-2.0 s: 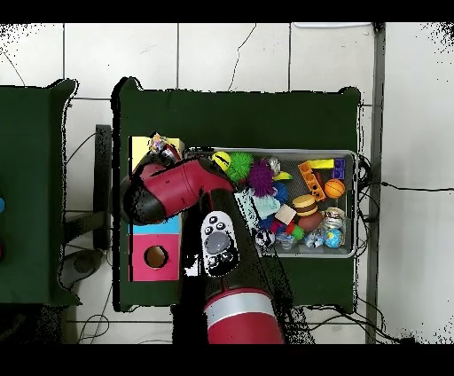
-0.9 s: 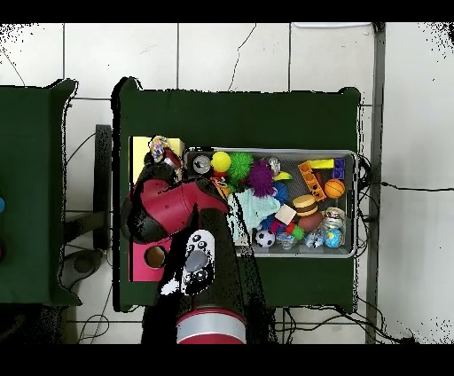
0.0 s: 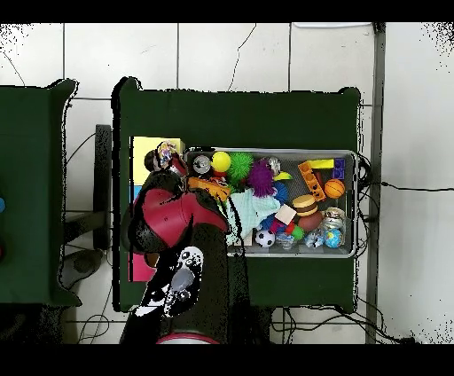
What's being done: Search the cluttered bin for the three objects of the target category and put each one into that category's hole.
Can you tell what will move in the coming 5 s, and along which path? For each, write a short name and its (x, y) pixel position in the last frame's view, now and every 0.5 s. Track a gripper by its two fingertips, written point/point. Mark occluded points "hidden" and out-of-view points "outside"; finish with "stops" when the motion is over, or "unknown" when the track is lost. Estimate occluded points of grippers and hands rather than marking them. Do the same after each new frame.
crumpled multicolored paper ball: (167, 153) (172, 162) (176, 168) (190, 169) (207, 165) (212, 157) (190, 140) (172, 134) (170, 141) (177, 154) (177, 166)
robot gripper: (160, 159)/(175, 155) (165, 167)/(179, 164) (169, 173)/(183, 170) (182, 175)/(197, 172) (199, 170)/(213, 166) (205, 162)/(218, 157) (182, 145)/(197, 140) (165, 139)/(180, 134) (162, 146)/(177, 141) (170, 158)/(184, 153) (170, 170)/(185, 165)

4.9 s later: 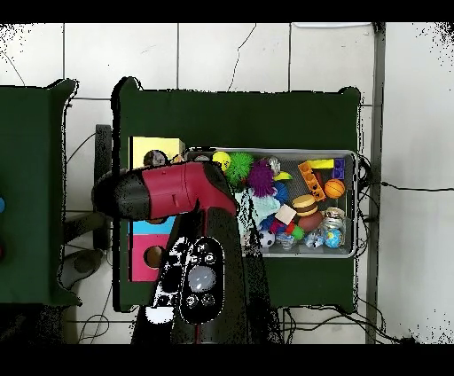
crumpled multicolored paper ball: (177, 165) (177, 169) (176, 172) (164, 173) (156, 172) (154, 172) (155, 171) (153, 167) (149, 163) (148, 160) (149, 157)
robot gripper: (170, 170)/(185, 165) (170, 173)/(185, 168) (169, 176)/(184, 171) (157, 177)/(172, 172) (149, 177)/(164, 172) (147, 176)/(162, 171) (148, 175)/(162, 170) (146, 171)/(161, 166) (142, 167)/(157, 162) (141, 164)/(156, 159) (142, 161)/(157, 156)

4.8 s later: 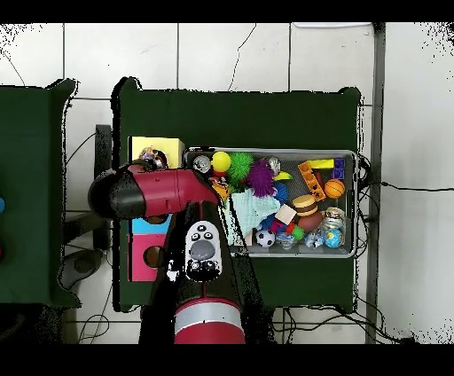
crumpled multicolored paper ball: (149, 158) (150, 155) (154, 159) (155, 161) (157, 162) (157, 162) (156, 162) (157, 162) (157, 158) (164, 148) (174, 138)
robot gripper: (142, 162)/(157, 158) (143, 160)/(157, 154) (147, 164)/(160, 158) (147, 166)/(161, 159) (150, 166)/(163, 158) (150, 166)/(163, 158) (149, 166)/(163, 158) (150, 166)/(164, 159) (150, 163)/(164, 156) (156, 152)/(171, 146) (167, 143)/(182, 138)

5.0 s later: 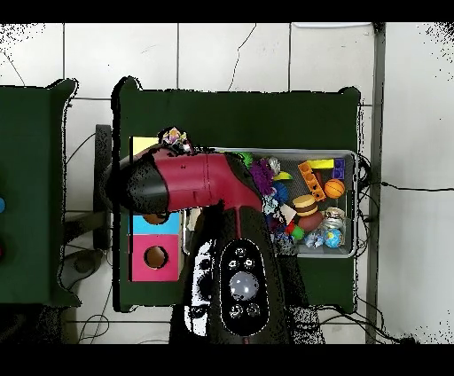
crumpled multicolored paper ball: (174, 138) (171, 137) (167, 134) (165, 133) (164, 138) (158, 156) (159, 158) stops
robot gripper: (167, 143)/(182, 138) (164, 142)/(179, 137) (160, 140)/(175, 135) (158, 139)/(173, 135) (157, 144)/(172, 140) (151, 162)/(166, 159) (151, 163)/(166, 161) (151, 163)/(166, 162) (154, 163)/(169, 161) stops

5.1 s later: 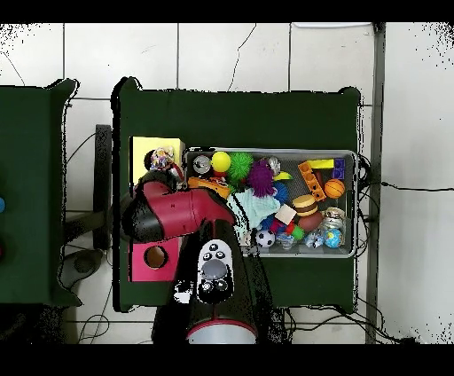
robot gripper: (154, 163)/(170, 161) (151, 163)/(167, 162) (147, 163)/(164, 162) (146, 164)/(162, 163) (143, 167)/(165, 165) (143, 166)/(165, 165) (143, 164)/(165, 162) (142, 164)/(165, 162) (142, 166)/(164, 163) (143, 171)/(163, 166) (150, 172)/(172, 167)

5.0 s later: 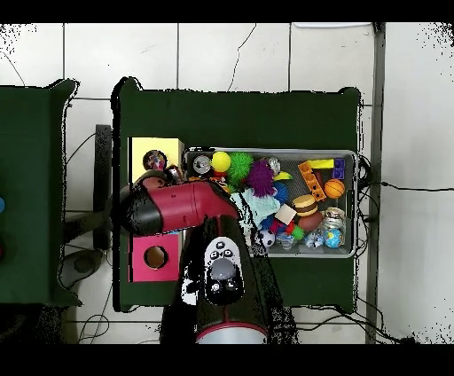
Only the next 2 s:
robot gripper: (150, 172)/(172, 167) (167, 165)/(189, 160) (188, 159)/(210, 155) (205, 153)/(227, 151) (214, 150)/(236, 148)

